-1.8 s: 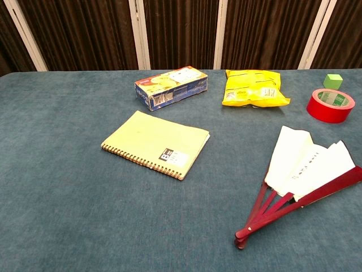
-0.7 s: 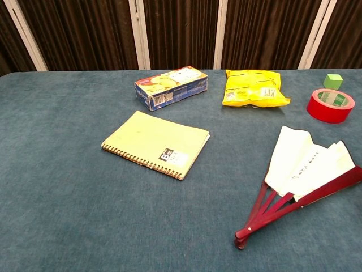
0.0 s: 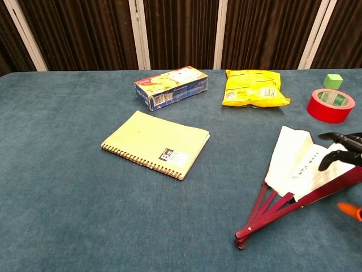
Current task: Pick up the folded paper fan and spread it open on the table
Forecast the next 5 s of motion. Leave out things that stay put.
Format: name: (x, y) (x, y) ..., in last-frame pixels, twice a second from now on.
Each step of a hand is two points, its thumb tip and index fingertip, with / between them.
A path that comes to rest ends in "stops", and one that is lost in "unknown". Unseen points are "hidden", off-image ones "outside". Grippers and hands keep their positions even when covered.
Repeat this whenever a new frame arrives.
paper folding fan with red ribs: (298, 178) (298, 178) (297, 176) (297, 171) (297, 158) (292, 139) (264, 111) (216, 70) (147, 60) (90, 68) (88, 63)
left hand: outside outside outside outside outside outside outside outside (19, 154)/(31, 80) (63, 156)/(74, 94) (75, 138)/(63, 117)
right hand: (338, 205)/(320, 169) (321, 206)/(309, 178) (311, 199)/(309, 183) (310, 189)/(313, 178) (309, 167)/(312, 158) (302, 135)/(304, 127) (274, 95)/(276, 86) (224, 44)/(226, 34) (150, 27)/(152, 15) (79, 10)/(81, 0) (79, 3)/(82, 0)

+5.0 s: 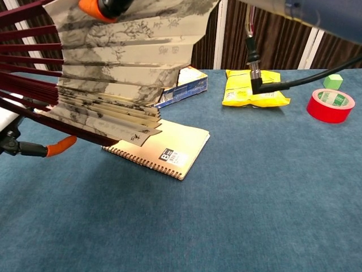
paper folding fan with red ribs: (88, 63) (93, 51) (137, 51) (176, 50) (173, 54) (164, 60) (167, 60) (168, 49) (167, 45) (168, 51) (176, 53)
left hand: (75, 138)/(63, 117) (79, 128)/(72, 107) (56, 104)/(44, 96) (42, 94)/(31, 81) (72, 132)/(76, 77) (110, 141)/(112, 89) (141, 138)/(136, 97) (138, 120)/(127, 92) (103, 91)/(89, 65) (78, 72)/(63, 47) (67, 63)/(50, 44)
right hand: (79, 3)/(82, 0) outside outside outside outside (192, 0)/(194, 0) (201, 0)/(204, 0) outside (244, 0)/(248, 0) (254, 15)/(258, 4) (267, 28)/(272, 16)

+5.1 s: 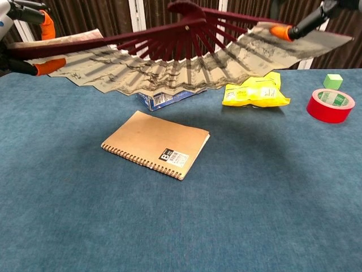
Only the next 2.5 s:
paper folding fan with red ribs: (178, 54) (182, 76) (148, 120) (156, 139) (157, 142) (157, 142)
left hand: (65, 61)/(48, 44) (67, 71)/(54, 53) (61, 87)/(57, 68) (45, 110)/(74, 49) (1, 124)/(37, 71) outside
right hand: (270, 30)/(274, 18) (271, 66)/(274, 56) (312, 86)/(287, 49) (320, 89)/(298, 52) (318, 96)/(299, 56) (320, 101)/(301, 58)

